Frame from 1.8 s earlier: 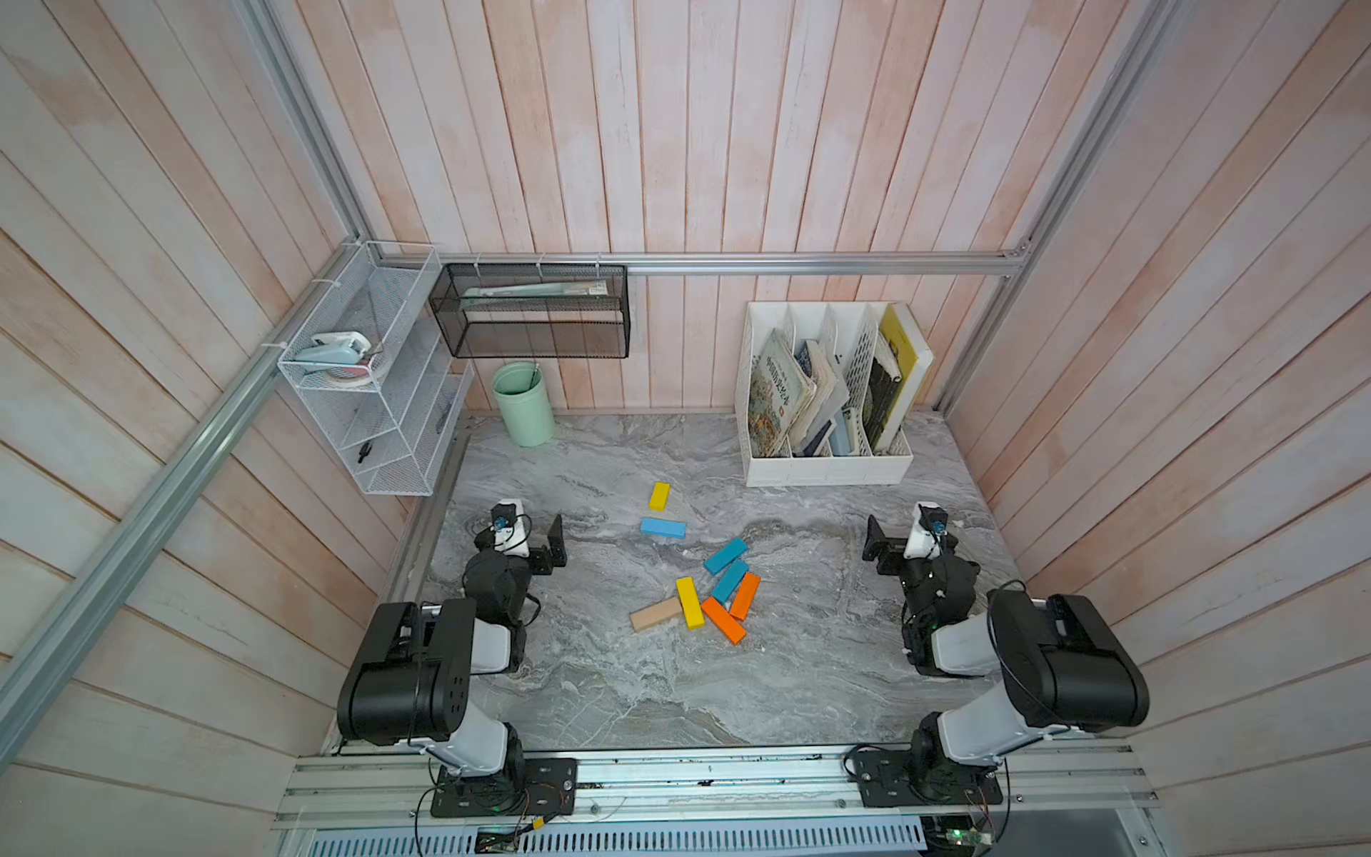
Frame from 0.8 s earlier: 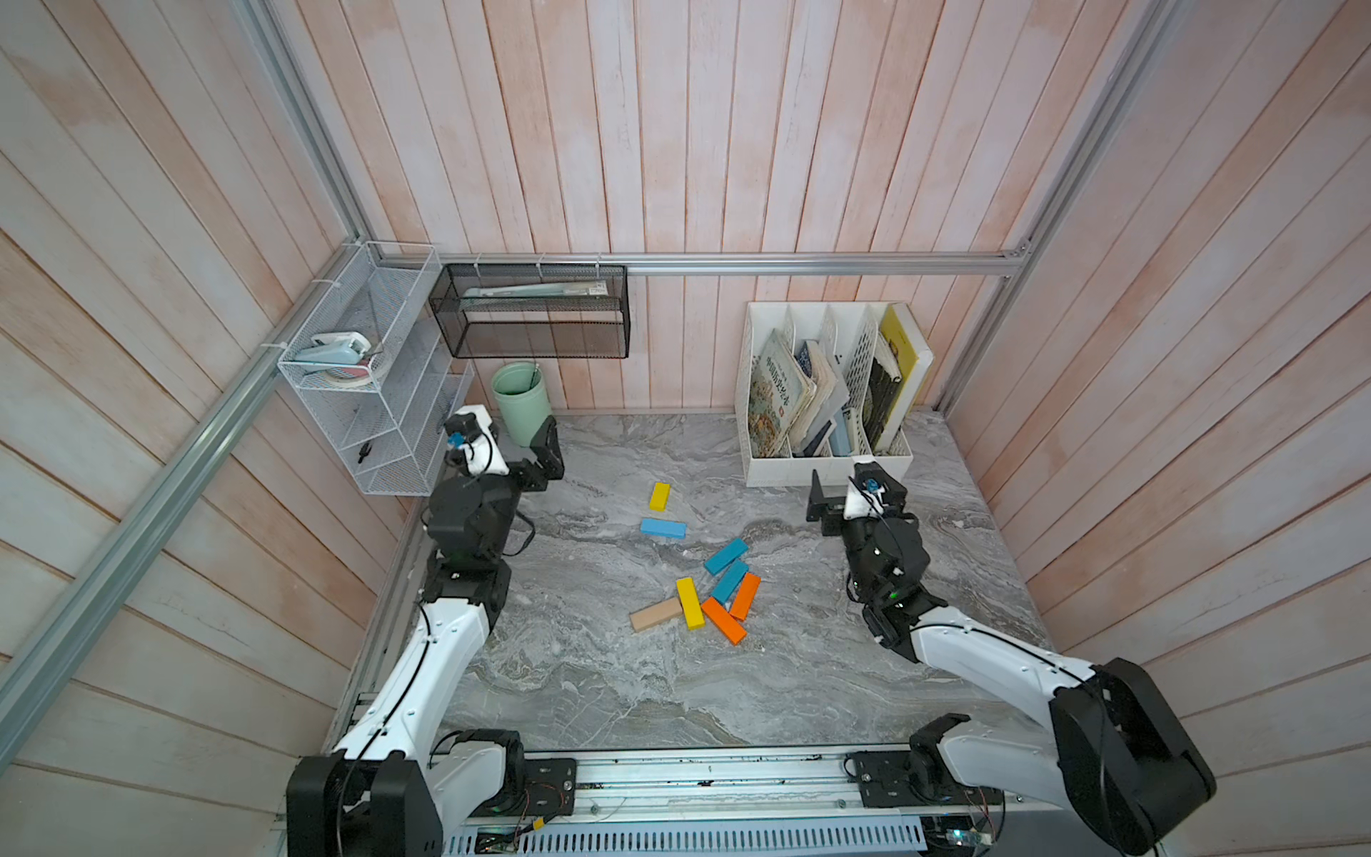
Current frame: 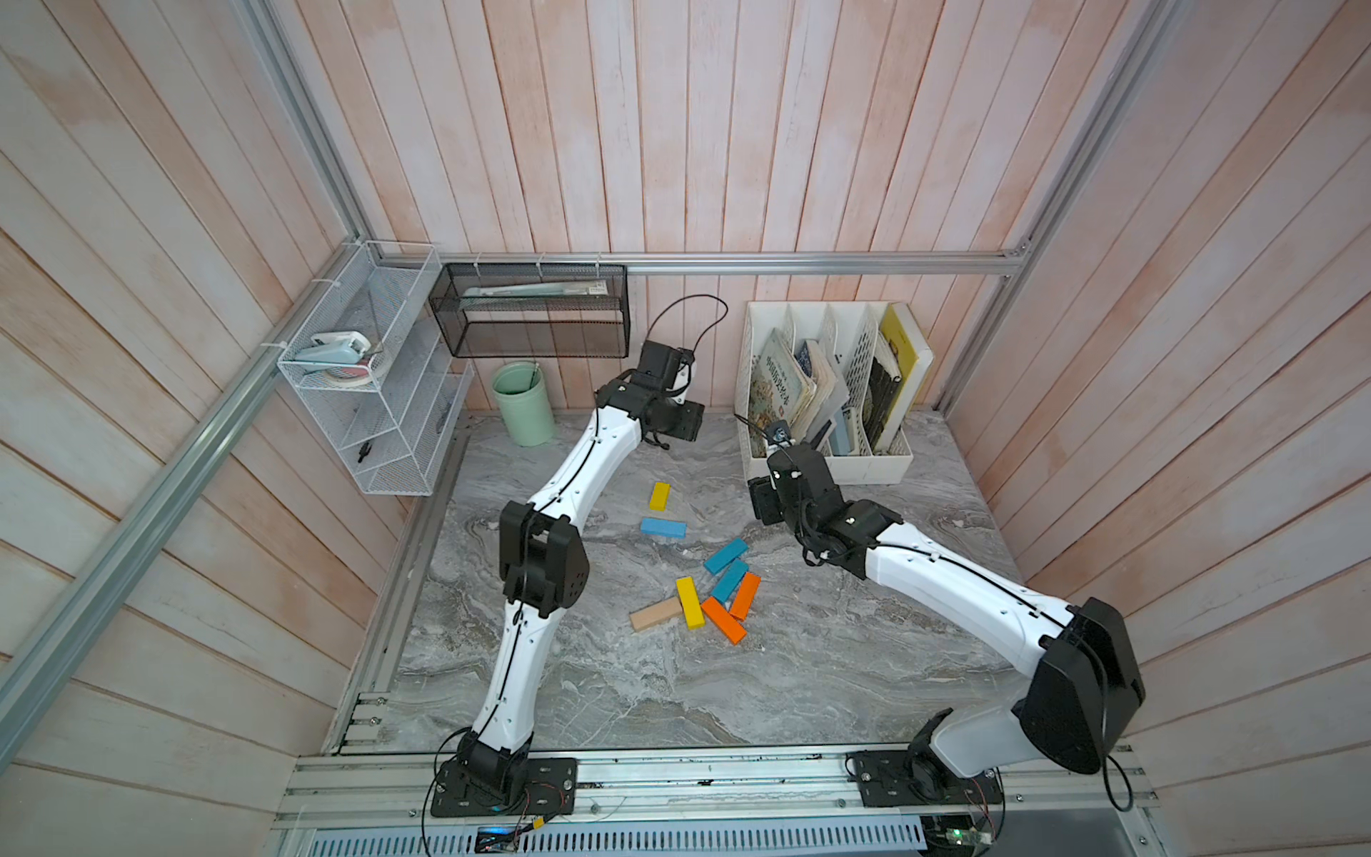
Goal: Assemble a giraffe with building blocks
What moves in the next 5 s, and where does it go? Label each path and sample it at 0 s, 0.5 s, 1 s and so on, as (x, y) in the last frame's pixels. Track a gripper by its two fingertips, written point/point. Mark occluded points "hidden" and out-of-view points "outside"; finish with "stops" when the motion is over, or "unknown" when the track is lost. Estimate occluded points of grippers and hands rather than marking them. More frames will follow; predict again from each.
short yellow block: (660, 495) hidden (660, 495) (660, 495) hidden hidden (645, 467) (645, 486) (645, 504) stops
robot's left gripper: (669, 415)/(697, 422) (640, 493)/(662, 498) (647, 494)/(669, 497) (650, 492)/(672, 495) (649, 498)/(663, 501) (637, 495)/(650, 502) (646, 482)/(651, 495) (638, 493)/(639, 506) (637, 495)/(638, 508) (637, 502)/(638, 515) (637, 493)/(638, 527)
robot's right gripper: (757, 481)/(795, 470) (769, 515)/(807, 505) (772, 527)/(811, 517) (769, 527)/(808, 517) (769, 531)/(808, 521) (766, 536)/(804, 527) (763, 540)/(800, 531) (756, 553)/(791, 541) (751, 561)/(785, 548) stops

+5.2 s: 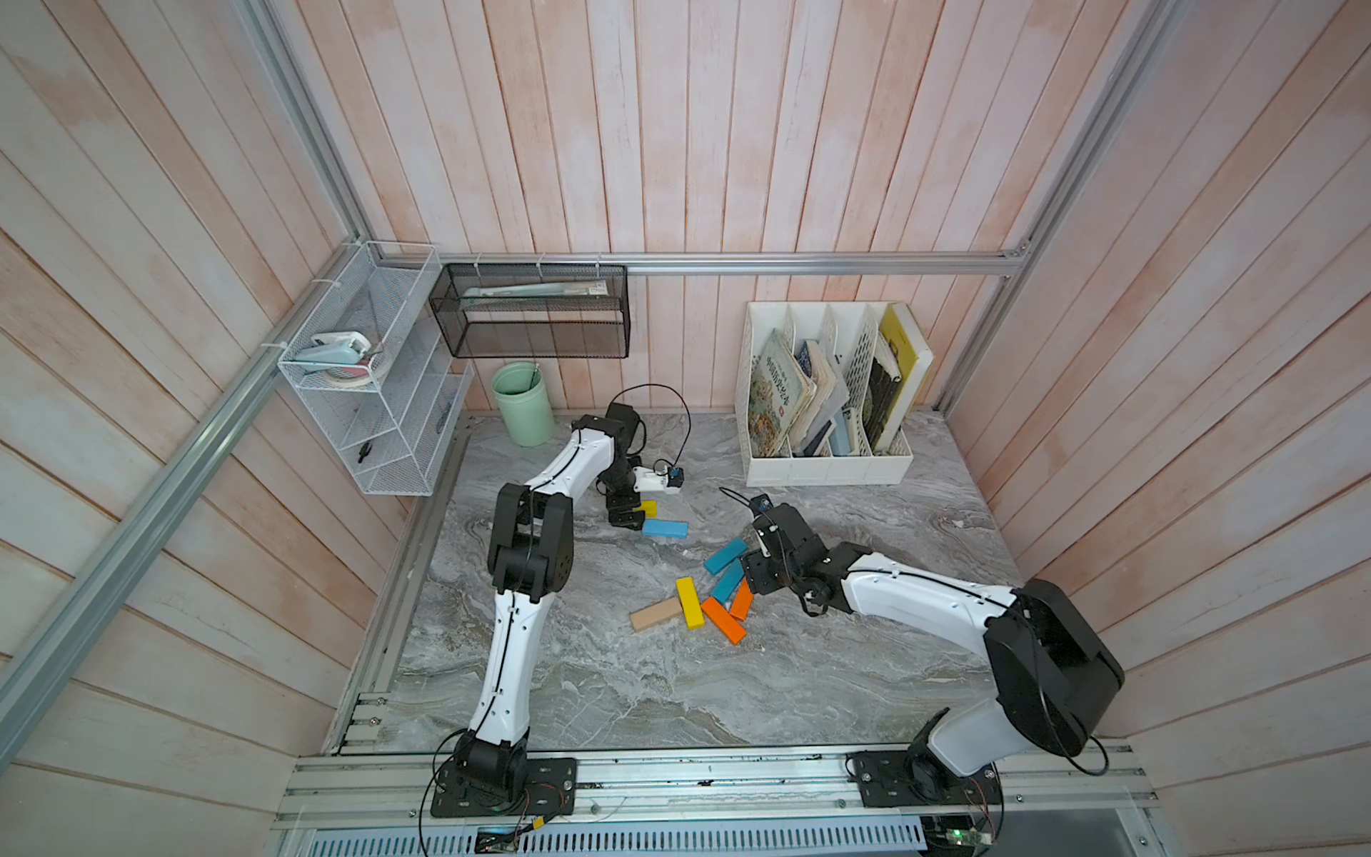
robot's left gripper: (637, 490)/(638, 528) (641, 442)/(652, 487) (598, 426)/(648, 439) (564, 455)/(621, 449) (562, 486)/(617, 477) (563, 483)/(618, 474) (564, 485)/(620, 477) (573, 523)/(619, 513) (607, 553)/(626, 548) (605, 580)/(640, 567) (604, 574)/(639, 562)
robot's right gripper: (746, 564)/(780, 551) (721, 541)/(754, 524) (686, 517)/(715, 498) (672, 542)/(694, 521) (664, 537)/(685, 516) (656, 546)/(673, 528) (642, 571)/(658, 550) (672, 557)/(691, 541) (682, 561)/(699, 551) (677, 593)/(697, 580) (672, 602)/(684, 593)

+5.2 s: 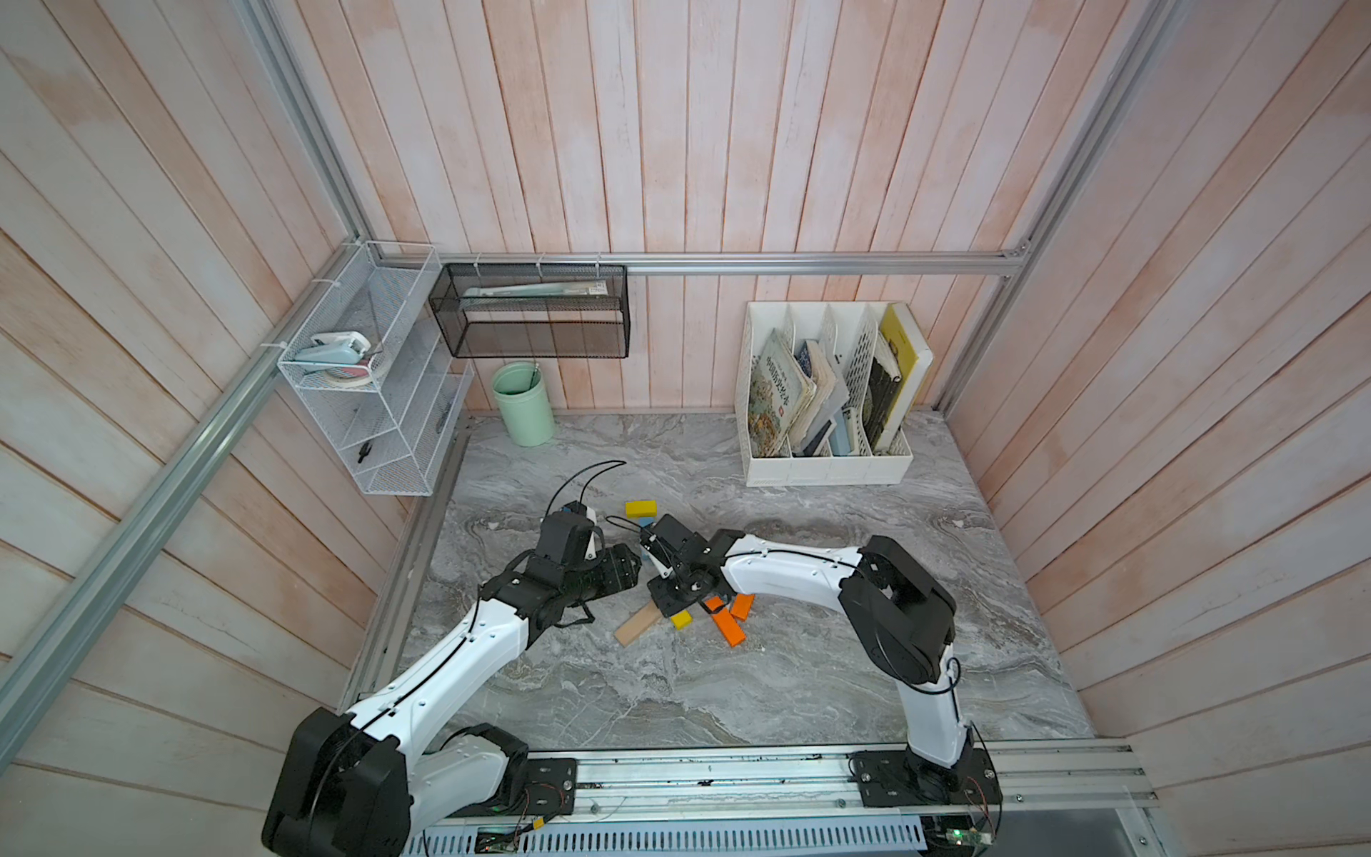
robot's left gripper: (604, 574)/(639, 562) (599, 570)/(635, 557) (593, 568)/(630, 555) (598, 566)/(636, 553) (625, 534)/(625, 534) (635, 534)/(635, 533) stops
robot's right gripper: (659, 601)/(672, 593) (639, 583)/(653, 580) (643, 579)/(660, 578) (641, 577)/(671, 574) (701, 524)/(702, 525) (676, 540)/(677, 541) (672, 544)/(672, 544) (666, 538)/(666, 538) (660, 543)/(661, 543) (662, 540)/(662, 540) (663, 530)/(664, 530)

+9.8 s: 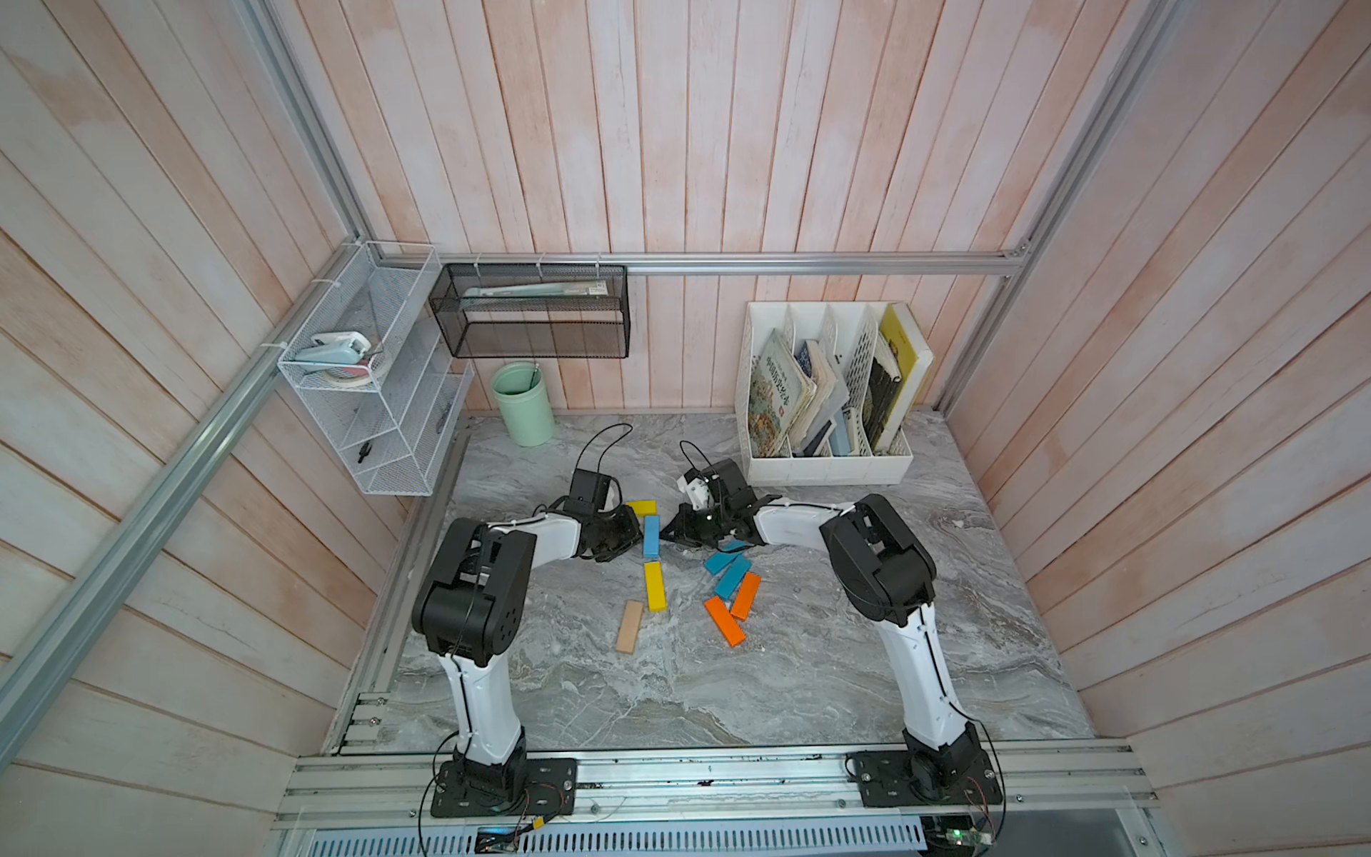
robot's left gripper: (641, 537)/(642, 536) (641, 536)/(642, 536) (639, 536)/(640, 535) (638, 534)/(638, 533) (639, 529)/(639, 529) (639, 530)/(640, 530) (624, 548)/(625, 547) (626, 595)/(626, 595) (630, 598)/(631, 598) (638, 586)/(639, 586) (640, 583)/(641, 583)
robot's right gripper: (660, 536)/(660, 536) (659, 533)/(659, 533) (658, 532)/(659, 532) (658, 532)/(658, 532) (658, 532)/(658, 532) (657, 533)/(657, 533) (687, 547)/(687, 547) (675, 595)/(675, 595) (667, 595)/(667, 595) stops

